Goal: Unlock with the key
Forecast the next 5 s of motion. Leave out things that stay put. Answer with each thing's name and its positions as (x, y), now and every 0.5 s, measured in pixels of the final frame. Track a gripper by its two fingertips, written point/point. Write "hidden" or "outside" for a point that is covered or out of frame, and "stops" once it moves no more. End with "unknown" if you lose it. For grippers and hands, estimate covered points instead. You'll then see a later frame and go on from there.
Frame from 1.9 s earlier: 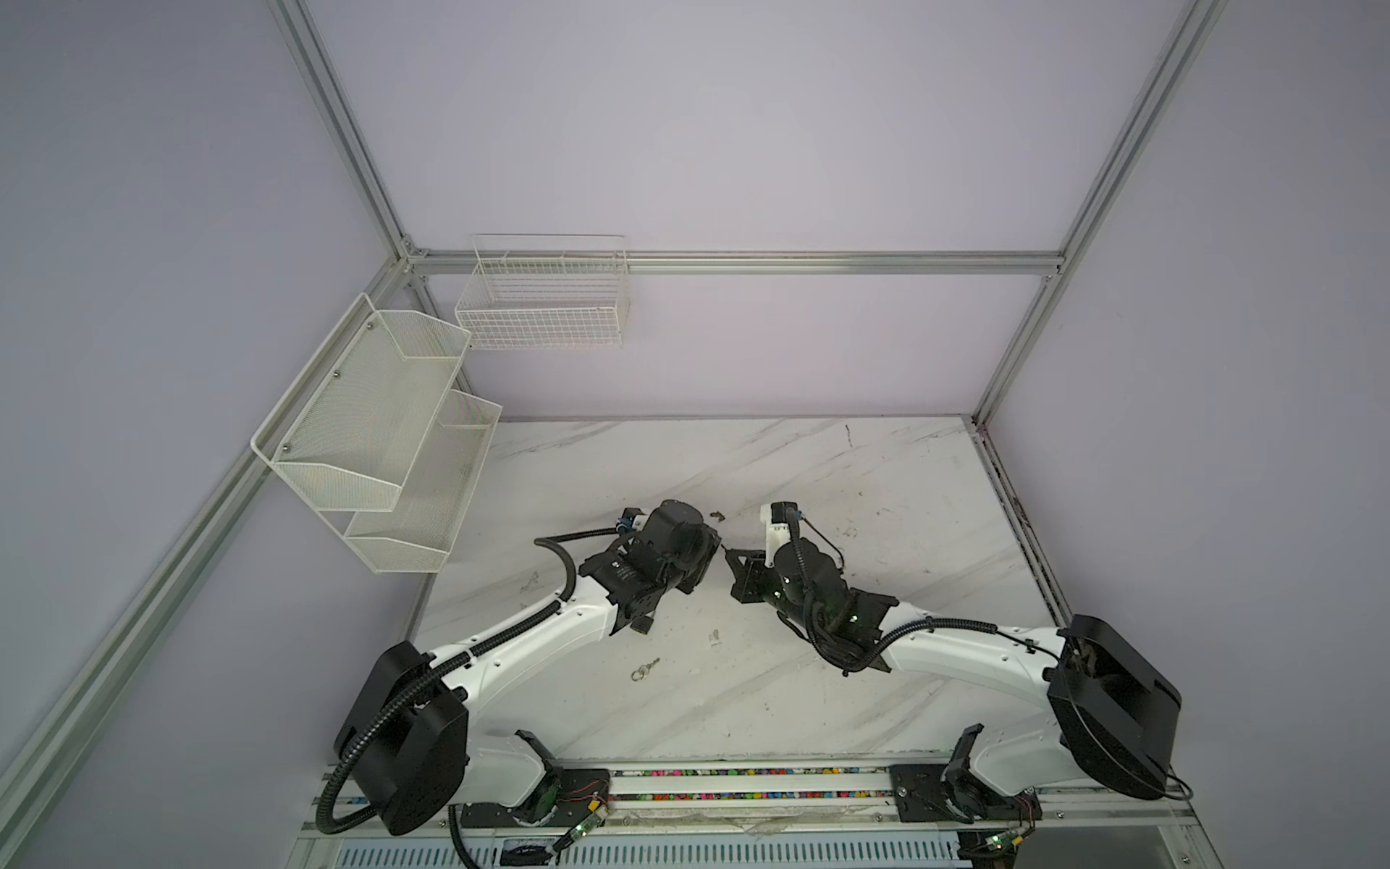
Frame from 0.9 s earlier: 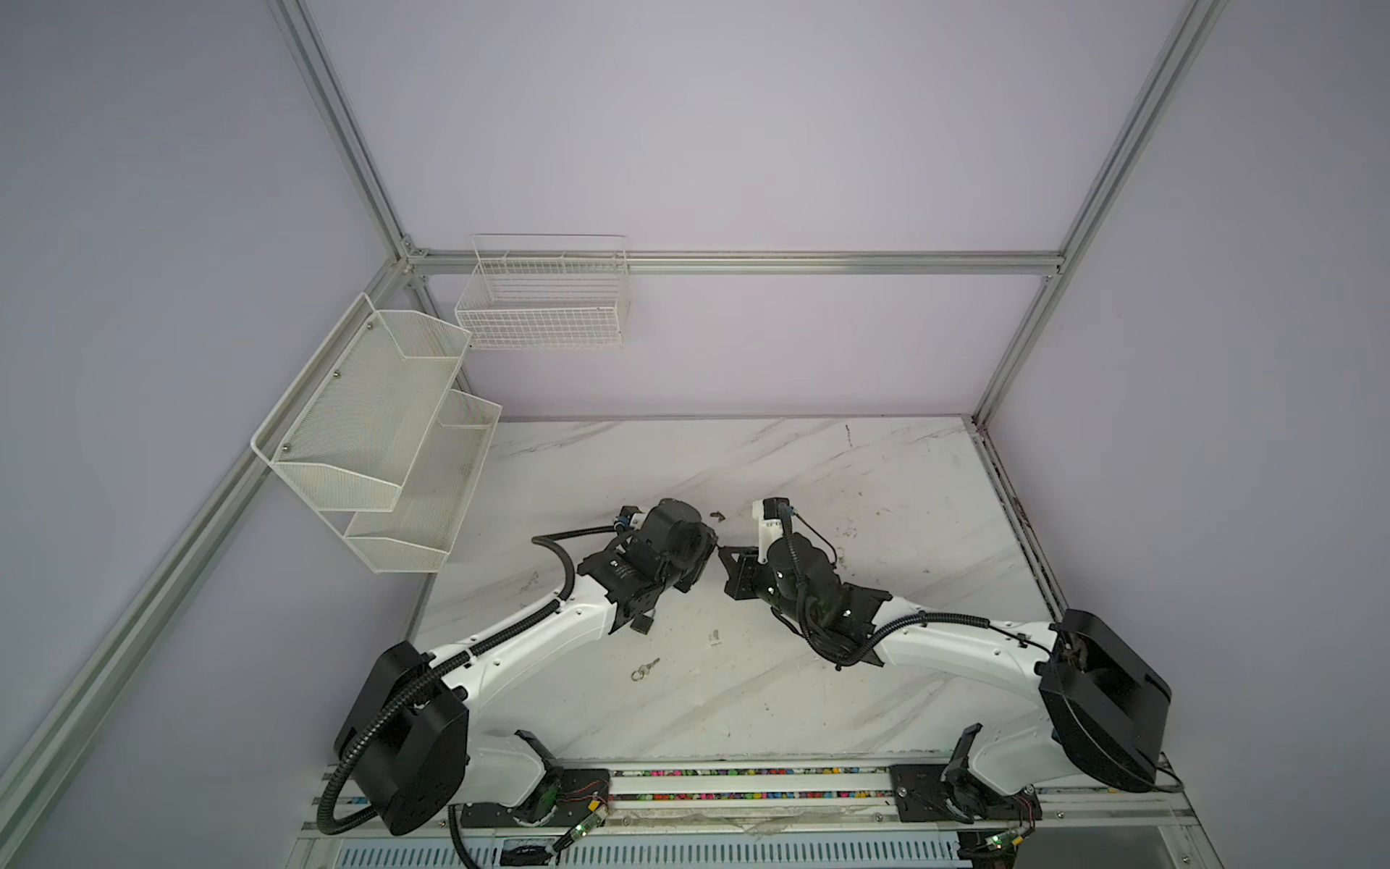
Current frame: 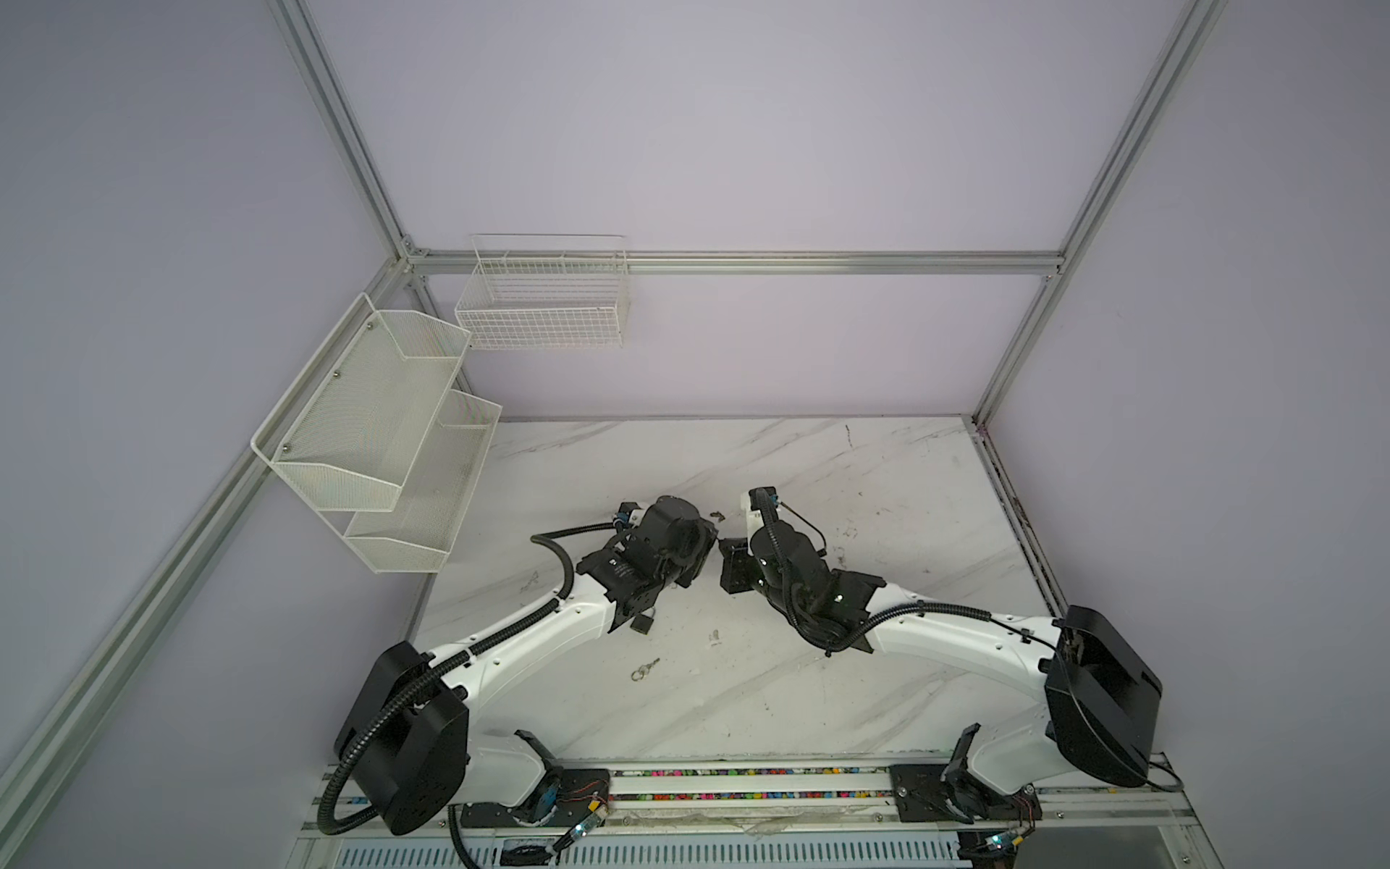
small silver key: (717, 539) (712, 534) hidden hidden hidden hidden hidden hidden (710, 511) (723, 527) (725, 525)
robot's left gripper: (707, 537)/(711, 527) (704, 534)/(708, 524) (701, 528)/(706, 518) (693, 525)/(697, 515) (696, 518)/(700, 508) (700, 514)/(704, 504) (706, 506)/(709, 497) (710, 507)/(715, 499) (697, 508)/(706, 507) (714, 529)/(723, 535) (717, 517)/(726, 524)
robot's right gripper: (724, 542)/(726, 541) (714, 540)/(716, 540) (717, 529)/(719, 529) (701, 528)/(703, 528) (707, 518)/(708, 518) (704, 513)/(706, 513) (711, 507)/(712, 508) (725, 504)/(736, 513) (763, 470)/(793, 479) (728, 500)/(766, 493) (719, 506)/(759, 497)

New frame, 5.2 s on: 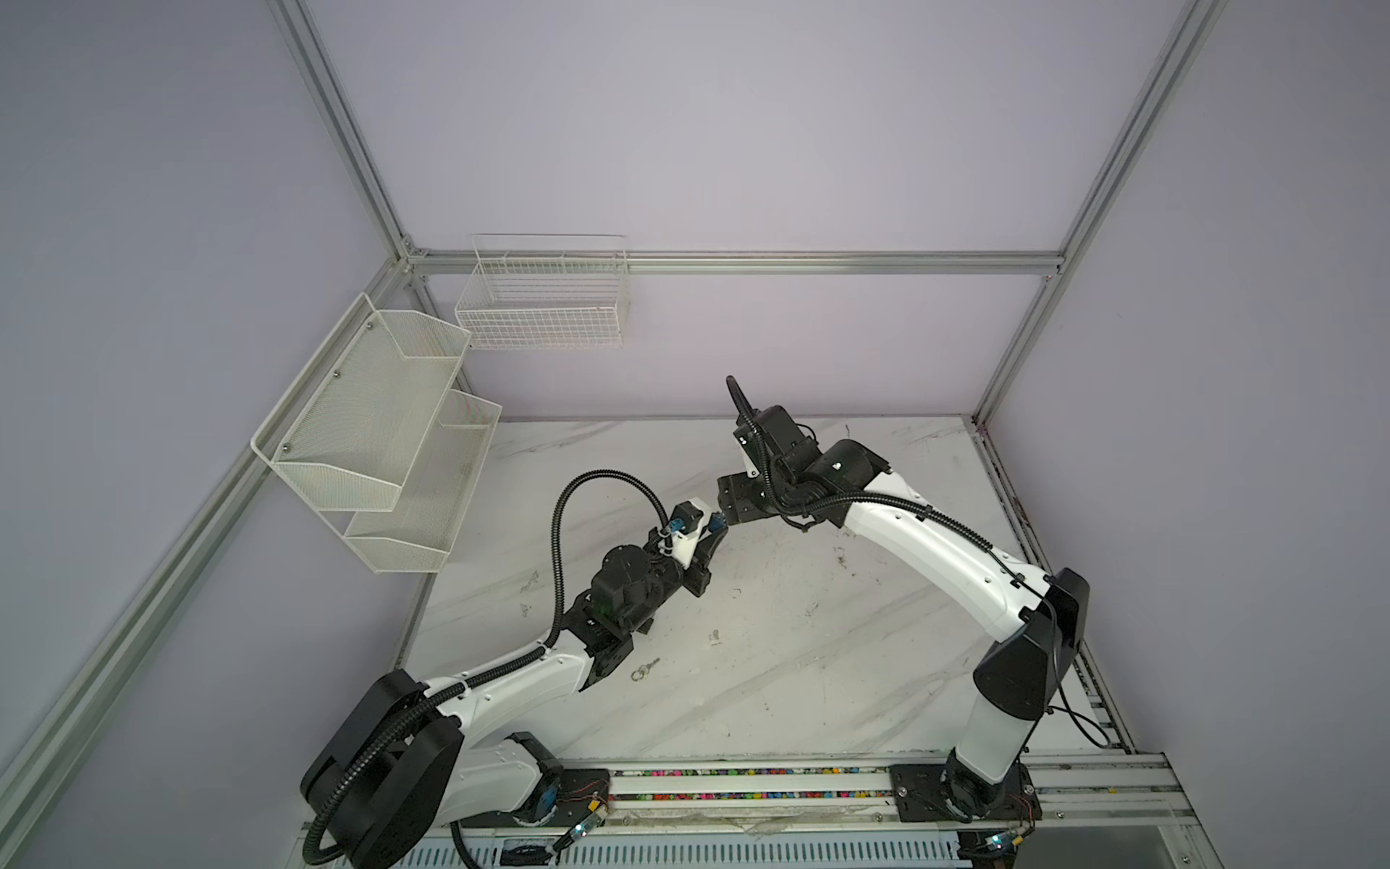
small blue padlock: (715, 524) (717, 524) (715, 521) hidden hidden hidden hidden (741, 574) stops
small silver key: (725, 524) (730, 524) (725, 524) hidden hidden hidden hidden (741, 589) stops
robot's left gripper: (715, 520)/(724, 527) (714, 521)/(723, 529) (709, 524)/(718, 530) (744, 543)/(754, 544) (738, 569)/(748, 569) (735, 573)/(748, 572) (727, 551)/(757, 546) (632, 533)/(665, 522) (576, 564)/(606, 548) (547, 581)/(575, 560) (538, 591)/(565, 568)
robot's right gripper: (722, 501)/(763, 492) (733, 508)/(774, 499) (770, 505)/(814, 500) (807, 523)/(850, 532) (813, 532)/(852, 545) (811, 531)/(848, 544) (810, 523)/(848, 534) (721, 583)/(762, 585) (651, 630)/(695, 628) (631, 650)/(678, 643) (639, 662)/(687, 649)

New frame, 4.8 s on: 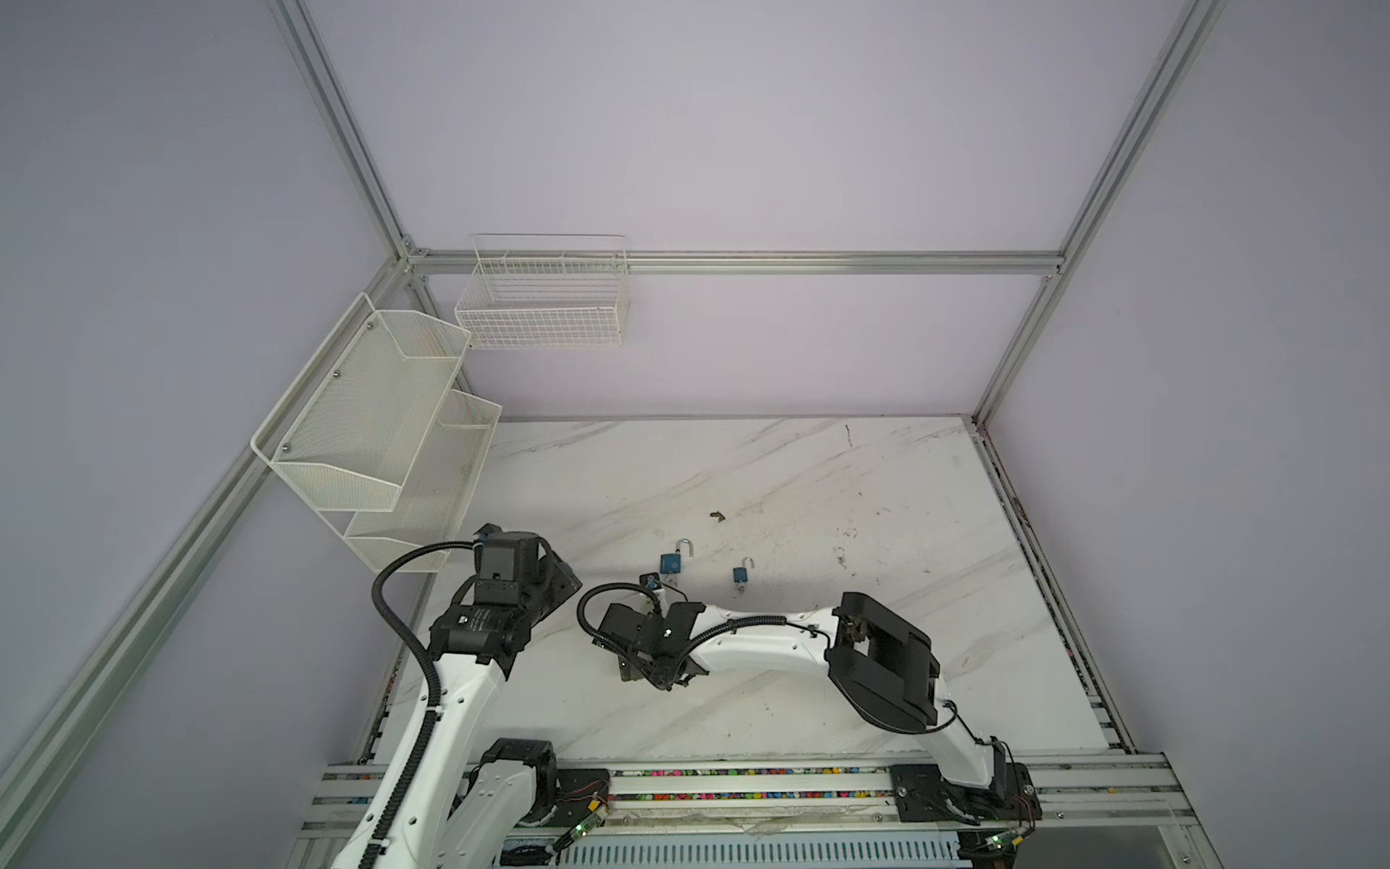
robot's left gripper: (541, 590)/(569, 568) (538, 596)/(565, 572) (540, 598)/(566, 573) (548, 598)/(573, 573) (555, 595)/(581, 573) (565, 594)/(590, 573) (589, 599)/(614, 580) (598, 600)/(624, 582) stops
robot's right gripper: (631, 654)/(679, 644) (659, 670)/(707, 655) (702, 674)/(748, 653) (676, 688)/(723, 668) (673, 689)/(722, 671) (694, 700)/(743, 681) (745, 703)/(793, 686) (696, 702)/(735, 691) (700, 702)/(723, 697) (704, 704)/(720, 701) (705, 695)/(712, 694)

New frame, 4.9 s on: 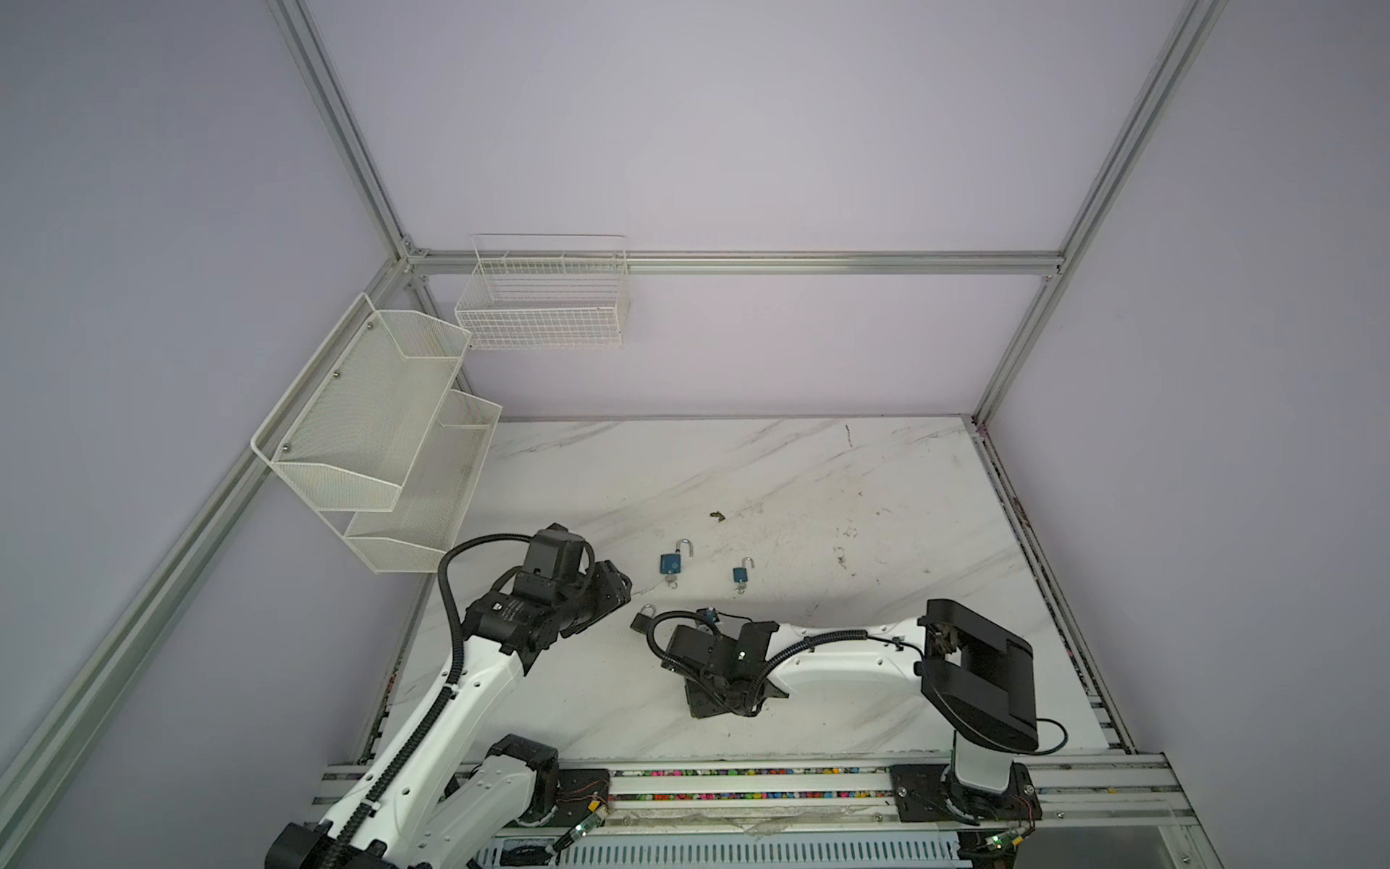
robot's left gripper: (603, 599)/(630, 582) (605, 597)/(631, 579) (619, 596)/(644, 577) (646, 577)/(662, 551) (658, 563)/(660, 531) (665, 546)/(657, 512) (661, 543)/(653, 516) (658, 539)/(652, 520) (656, 534)/(653, 523) stops
robot's right gripper: (704, 697)/(713, 695) (714, 685)/(718, 684) (729, 657)/(731, 656) (717, 624)/(719, 622) (673, 556)/(675, 555) (653, 545)/(655, 545) (649, 544)/(651, 544) (651, 547)/(653, 546) (653, 544)/(655, 544) (652, 549)/(654, 549) (654, 551)/(670, 545)

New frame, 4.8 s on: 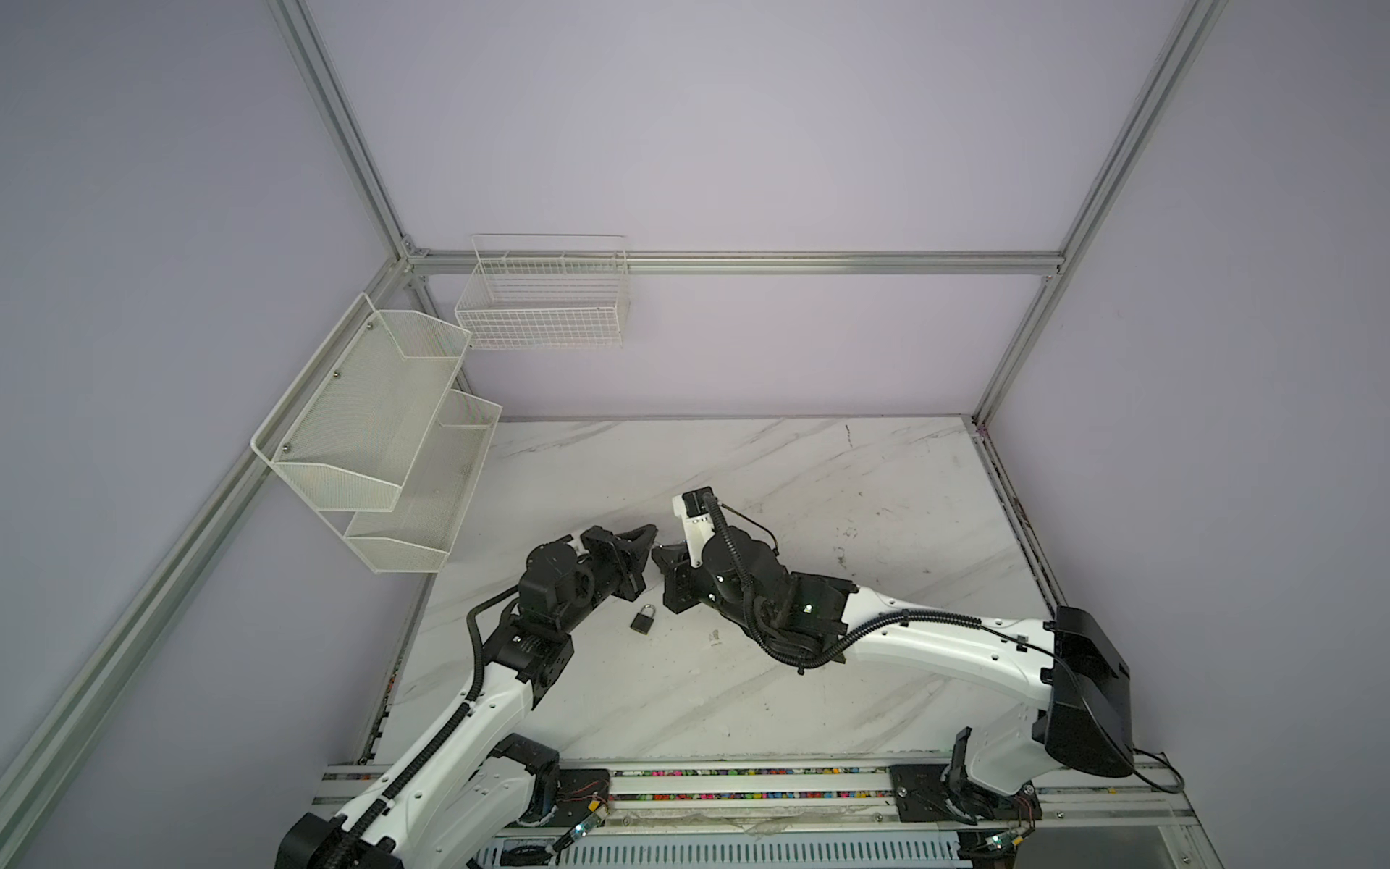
silver key with ring: (654, 541) (656, 532) (665, 511) (673, 494) (675, 488) (675, 487) (675, 487) (675, 487) (676, 489) (689, 503) (715, 519)
robot's left gripper: (653, 528)/(653, 527) (653, 504)/(653, 504) (682, 463)/(683, 463) (687, 457)/(688, 457) (688, 456)/(689, 456) (690, 456)/(691, 456) (691, 457)/(691, 457) (691, 457)/(691, 457) (690, 457)/(691, 457) (671, 466)/(685, 466) (628, 546)/(659, 539)
robot's right gripper: (655, 551)/(657, 550) (683, 519)/(703, 515) (694, 504)/(702, 506) (681, 503)/(684, 504) (680, 500)/(682, 500) (678, 500)/(680, 501) (678, 499)/(680, 499) (678, 497)/(679, 497) (678, 497)/(679, 497) (694, 508)/(694, 508) (732, 557)/(733, 557)

